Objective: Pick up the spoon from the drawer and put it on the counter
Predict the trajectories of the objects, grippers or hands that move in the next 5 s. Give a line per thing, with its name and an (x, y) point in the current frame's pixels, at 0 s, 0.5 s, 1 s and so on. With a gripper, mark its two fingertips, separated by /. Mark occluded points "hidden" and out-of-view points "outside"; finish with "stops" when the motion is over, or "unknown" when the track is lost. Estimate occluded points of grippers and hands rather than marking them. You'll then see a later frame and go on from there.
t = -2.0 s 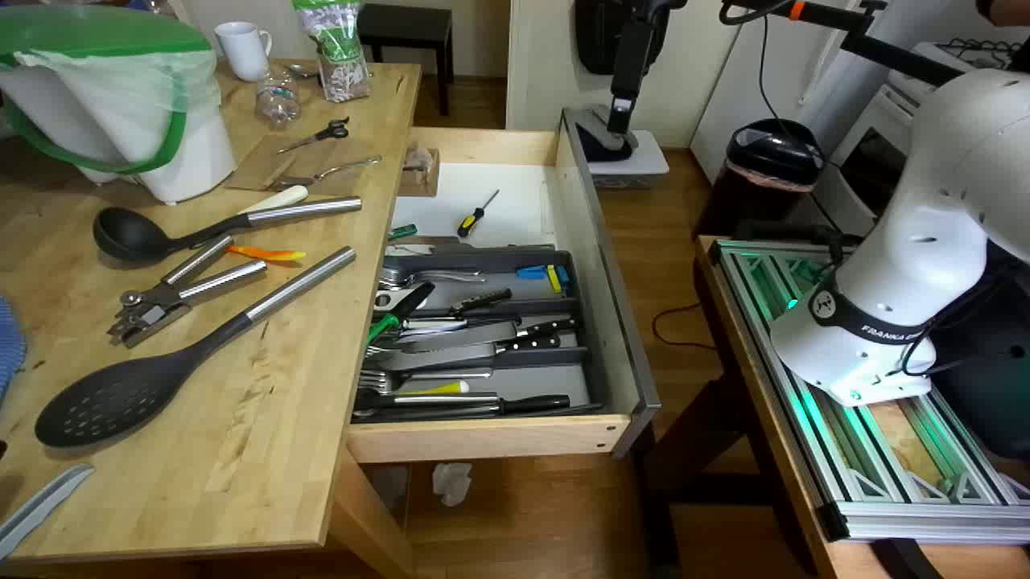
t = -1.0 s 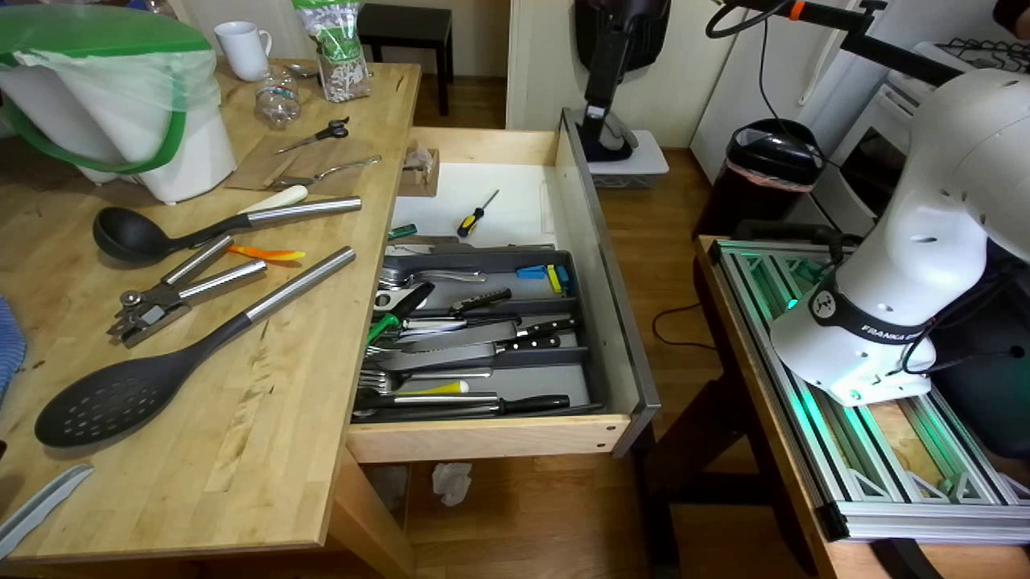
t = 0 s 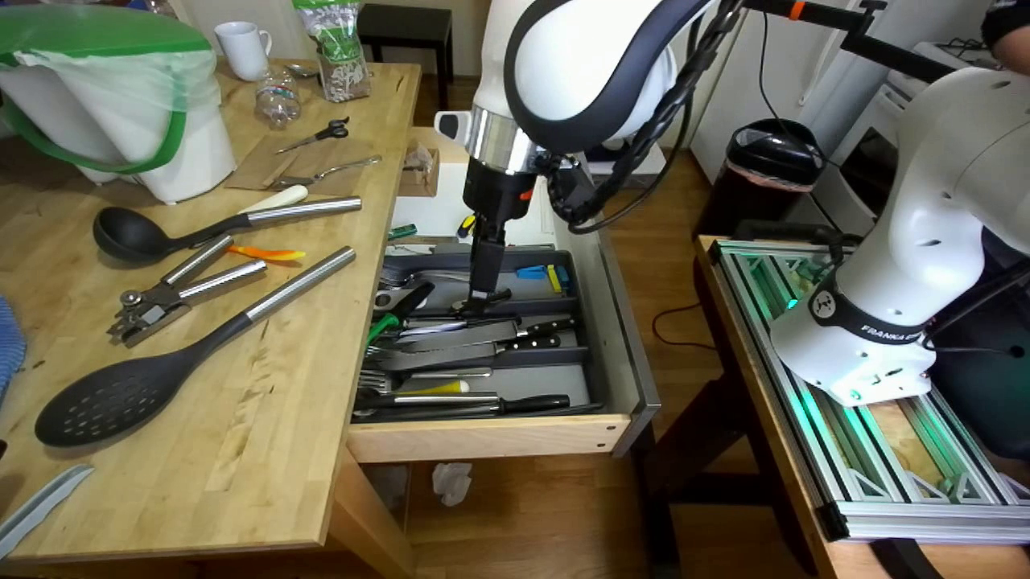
gripper: (477, 274)/(476, 310) (470, 278)/(469, 314) (457, 298)/(452, 338) (437, 315)/(433, 358) (420, 339)/(417, 379) (425, 355)/(423, 381) (425, 358)/(422, 383) (421, 372)/(419, 388) (420, 379)/(418, 394) (423, 386)/(421, 399) (423, 391)/(422, 399)

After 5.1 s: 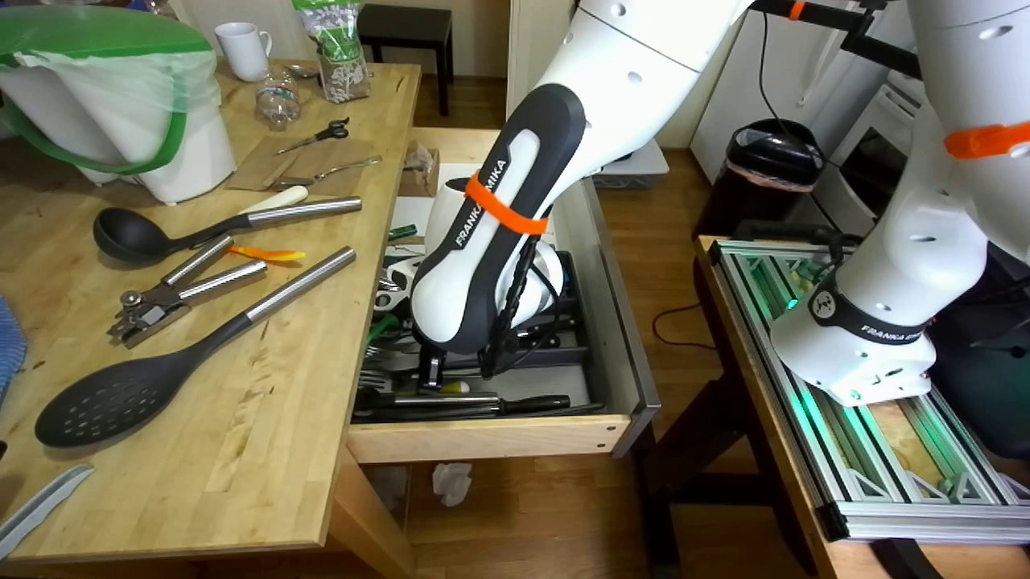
yellow-handled metal spoon: (415, 391) (417, 387) (418, 386) (442, 368) (479, 317) (473, 270) (400, 239) (395, 330) (483, 396) stops
gripper: (423, 391)/(423, 398) (424, 390)/(424, 397) (425, 388)/(426, 395) (454, 363)/(454, 370) (498, 317)/(497, 324) (490, 265)/(486, 271) (415, 222)/(414, 229) (304, 311)/(306, 319) (330, 347)/(331, 354) (394, 255)/(385, 279) (442, 244)/(433, 277)

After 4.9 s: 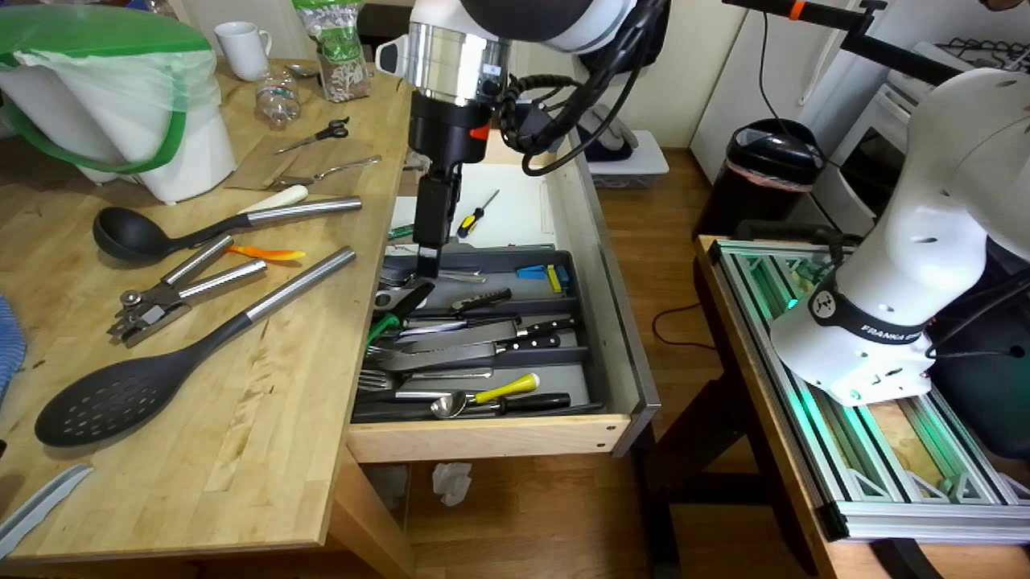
gripper: (438, 243)/(428, 275) (458, 229)/(458, 267) (450, 193)/(461, 236) (437, 324)/(461, 373) (460, 349)/(482, 388) (476, 361)/(499, 399) (492, 360)/(513, 397) (481, 367)/(498, 401) (475, 386)/(492, 417) (483, 391)/(489, 405) (491, 390)/(498, 406)

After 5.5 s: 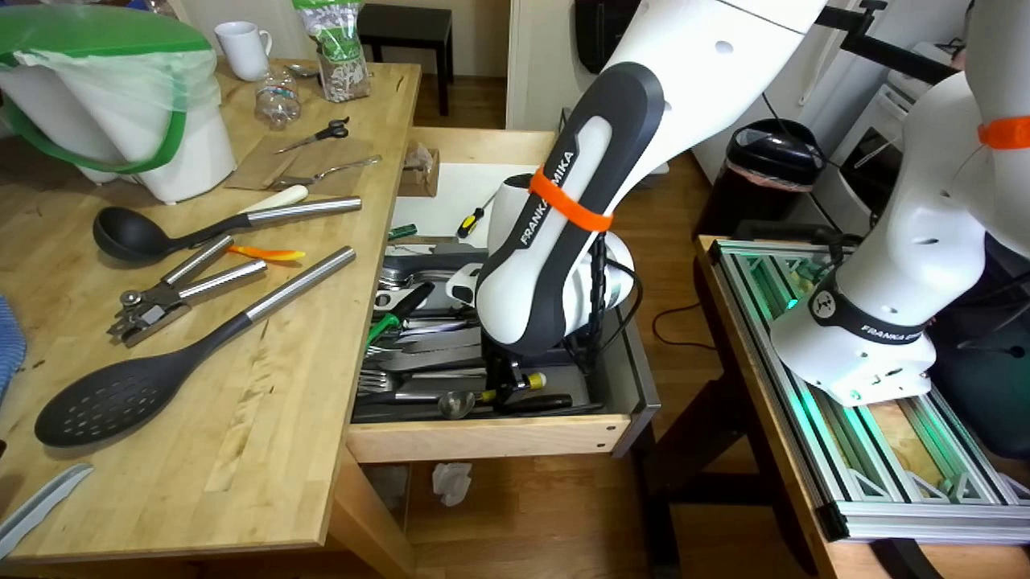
yellow-handled metal spoon: (489, 394) (495, 393) (503, 373) (505, 325) (468, 263) (383, 231) (318, 273) (294, 299) (280, 314) (269, 333) (257, 351)
gripper: (492, 391)/(501, 409) (496, 397)/(500, 405) (505, 377)/(509, 384) (509, 330)/(512, 337) (483, 270)/(489, 277) (394, 216)/(401, 223) (323, 278)/(332, 286) (299, 300)/(310, 307) (293, 301)/(304, 309) (274, 328)/(285, 335) (267, 346)/(279, 352)

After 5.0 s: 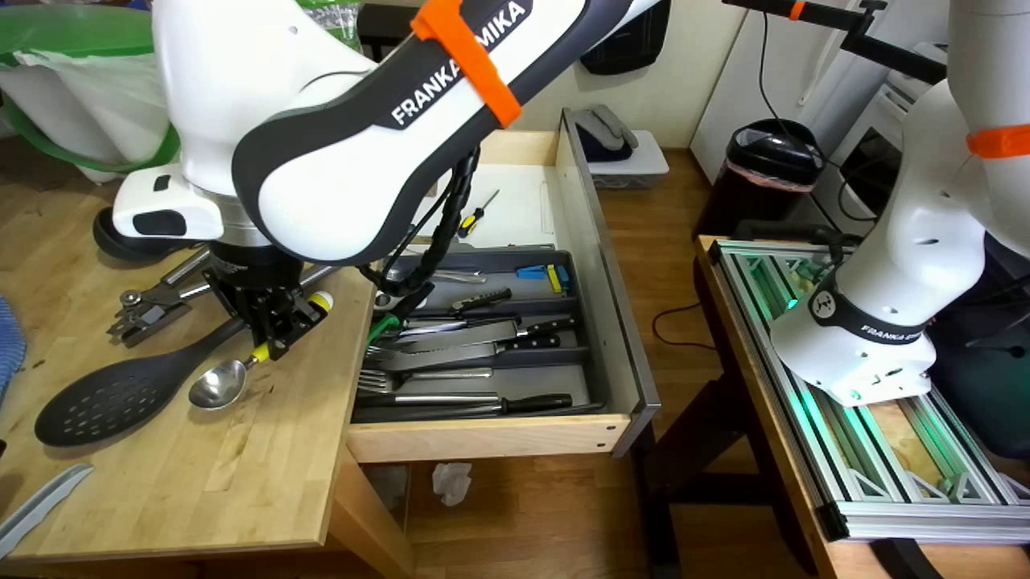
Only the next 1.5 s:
gripper: (267, 346)/(279, 352) (266, 353)/(279, 359) (220, 324)/(265, 347) (225, 154)/(276, 199)

